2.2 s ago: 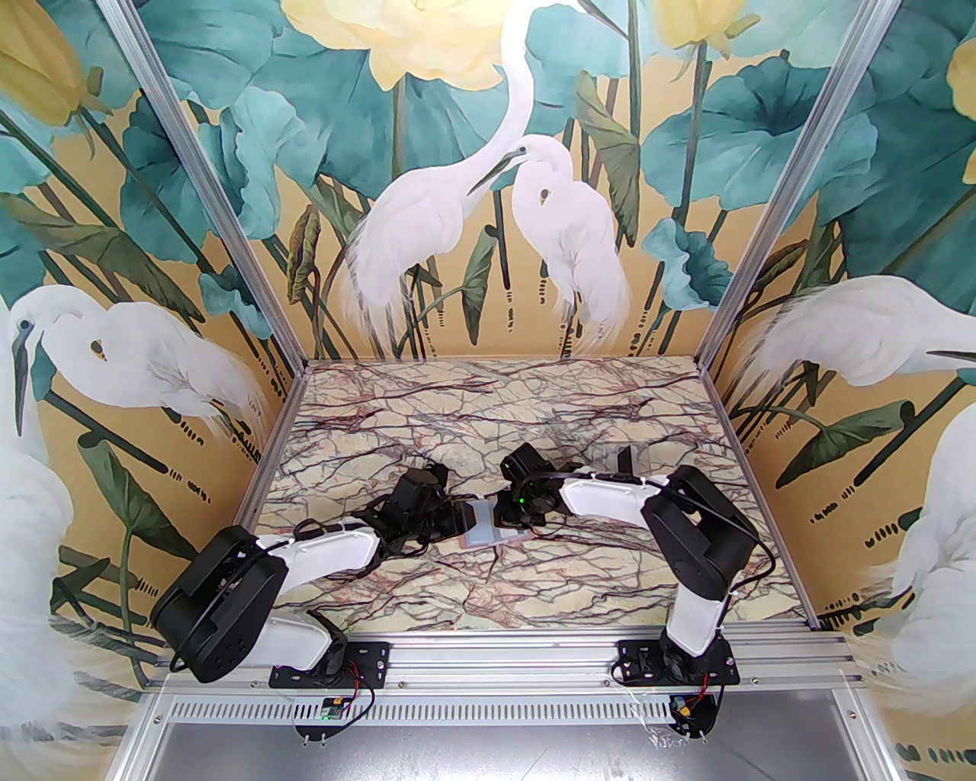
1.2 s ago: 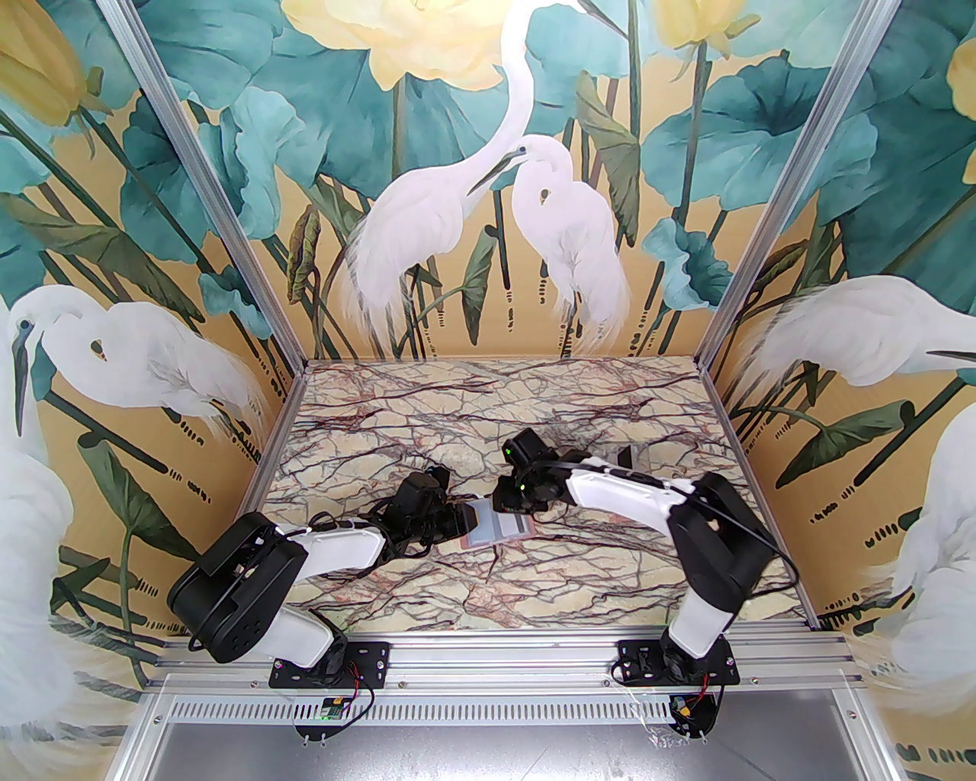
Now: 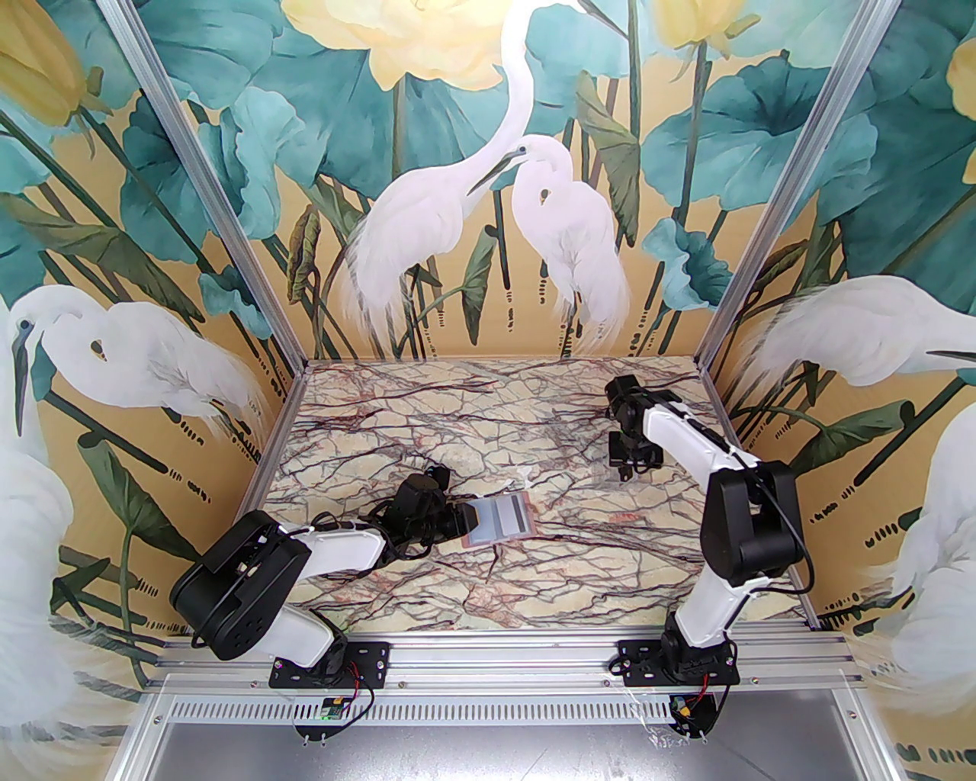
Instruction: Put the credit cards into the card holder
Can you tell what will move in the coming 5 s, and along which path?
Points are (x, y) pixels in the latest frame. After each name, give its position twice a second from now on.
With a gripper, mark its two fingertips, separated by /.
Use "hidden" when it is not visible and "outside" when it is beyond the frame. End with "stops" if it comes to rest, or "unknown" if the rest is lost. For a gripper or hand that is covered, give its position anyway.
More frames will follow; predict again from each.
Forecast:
black credit card: (624, 461) (624, 461) (624, 461) (624, 461) (626, 461) (628, 461) (630, 461) (636, 458) (629, 450) (619, 441) (587, 454)
clear acrylic card stand with cards: (622, 464) (622, 464) (622, 464) (623, 464) (626, 464) (629, 464) (633, 464) (643, 465) stops
right gripper: (613, 455)/(630, 456) (615, 456)/(631, 458) (616, 457)/(629, 458) (619, 458)/(628, 458) (622, 458)/(629, 458) (625, 458)/(631, 458) (626, 458)/(633, 458) (632, 454)/(638, 454) (626, 447)/(631, 448) (617, 439)/(620, 442) (587, 451)/(590, 454)

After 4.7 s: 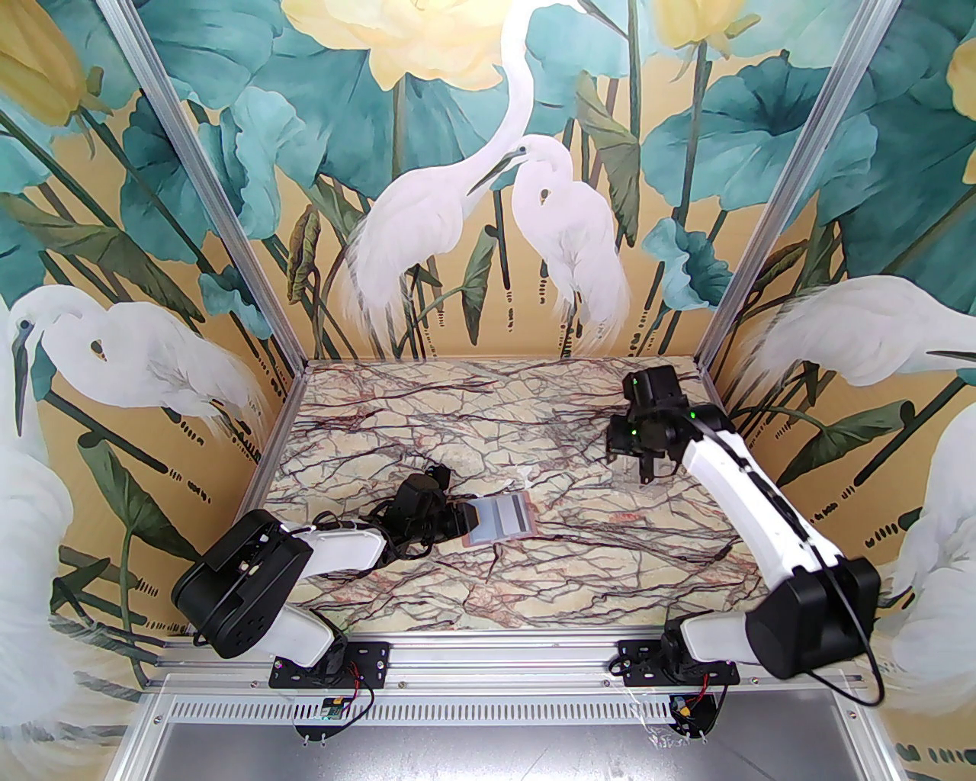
black credit card: (615, 438) (568, 464) (522, 491) (503, 504) (503, 506) (500, 509) (500, 512) (496, 514) stops
right gripper: (613, 436)/(616, 439) (569, 460)/(572, 464) (525, 485)/(528, 489) (508, 497)/(511, 501) (508, 500)/(511, 505) stops

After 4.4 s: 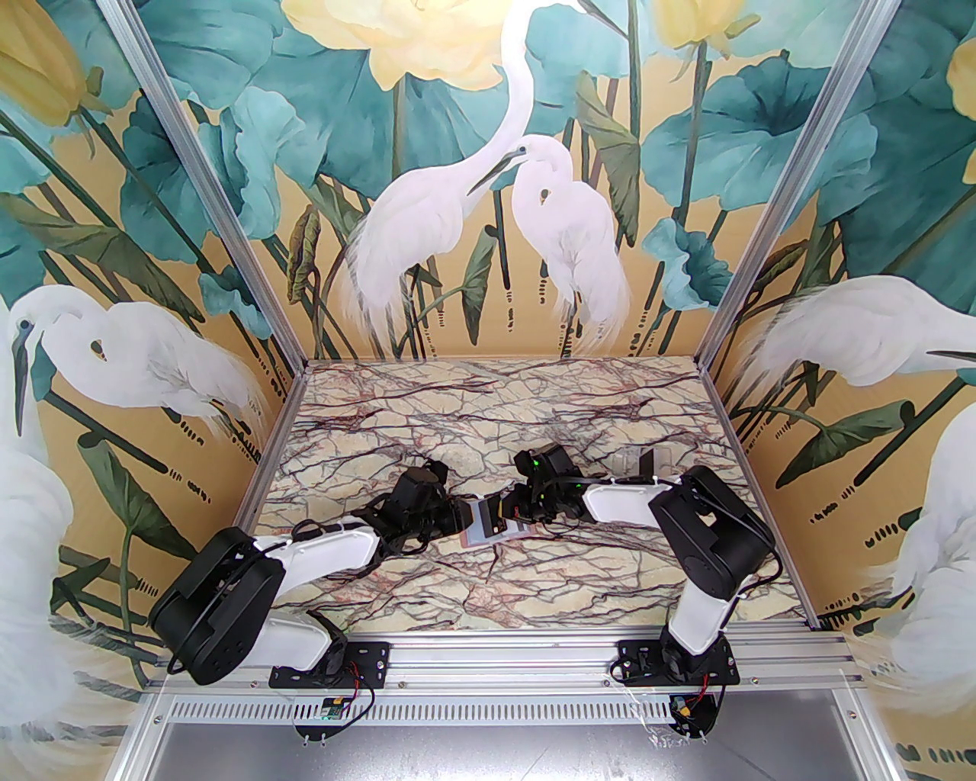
right gripper: (500, 506)/(503, 511) (502, 503)/(506, 510) (505, 500)/(509, 510) (505, 497)/(510, 509) (499, 496)/(507, 509) (493, 497)/(502, 508) (490, 499)/(497, 508) (486, 501)/(492, 508) (481, 502)/(487, 508) stops

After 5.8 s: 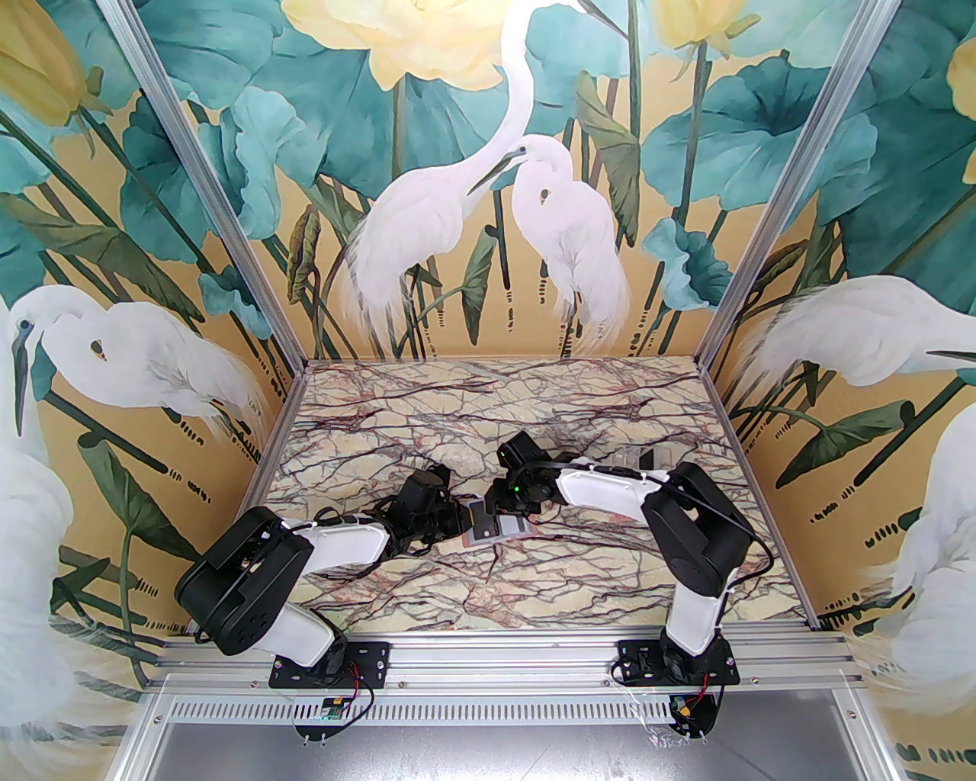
right gripper: (485, 502)/(491, 508) (482, 499)/(488, 505) (482, 503)/(488, 509) (485, 502)/(491, 509) (490, 499)/(495, 505) (498, 498)/(502, 503) (517, 506)/(522, 509) (515, 505)/(520, 508) (519, 504)/(524, 507) stops

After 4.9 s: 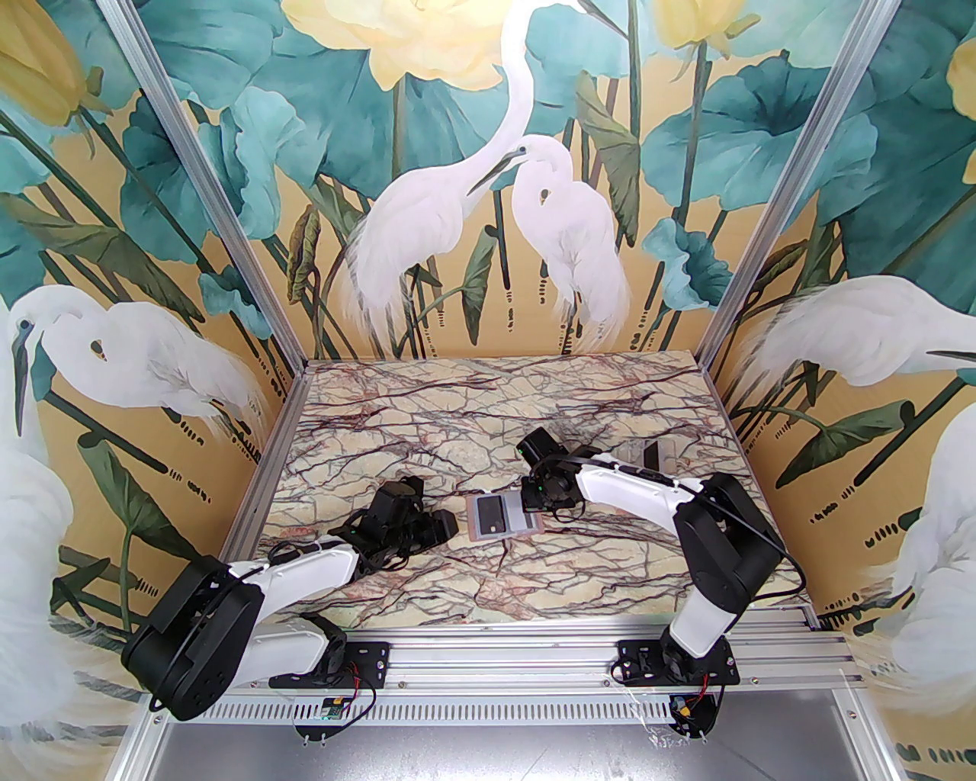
pink card holder: (505, 514) (505, 514) (505, 514) (505, 514) (505, 514) (505, 514) (509, 514) (514, 512) (520, 511) stops
left gripper: (456, 520)/(456, 526) (465, 499)/(465, 506) (479, 505)/(479, 512) (482, 505)/(482, 512) (482, 505)/(482, 512) (483, 505)/(483, 512) (490, 503)/(490, 510) (501, 494)/(501, 501) (517, 491)/(517, 499) (532, 490)/(532, 497) (538, 491)/(538, 497)
right gripper: (523, 500)/(528, 503) (523, 500)/(528, 503) (523, 500)/(528, 503) (523, 500)/(528, 503) (523, 500)/(528, 503) (523, 501)/(528, 504) (523, 502)/(528, 505) (525, 503)/(530, 506) (537, 501)/(541, 504) (548, 499)/(552, 502) (555, 502)/(560, 505)

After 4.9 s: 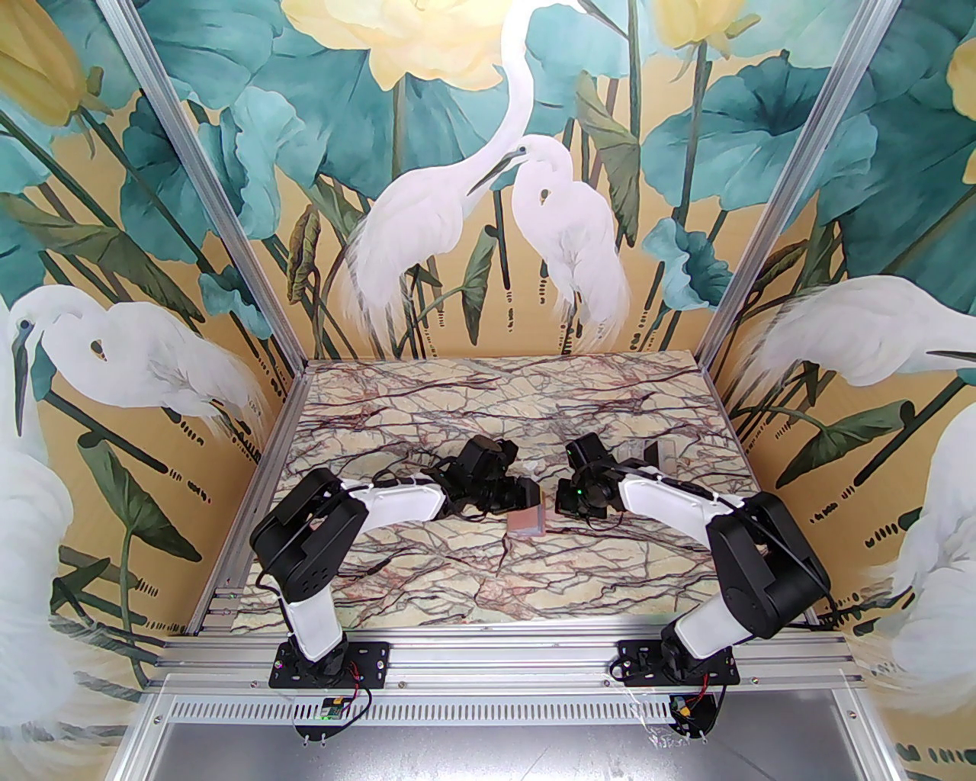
left gripper: (538, 491)/(538, 497) (539, 488)/(539, 495) (539, 485)/(539, 493) (529, 487)/(529, 495) (510, 496)/(510, 503) (518, 503)/(518, 509) stops

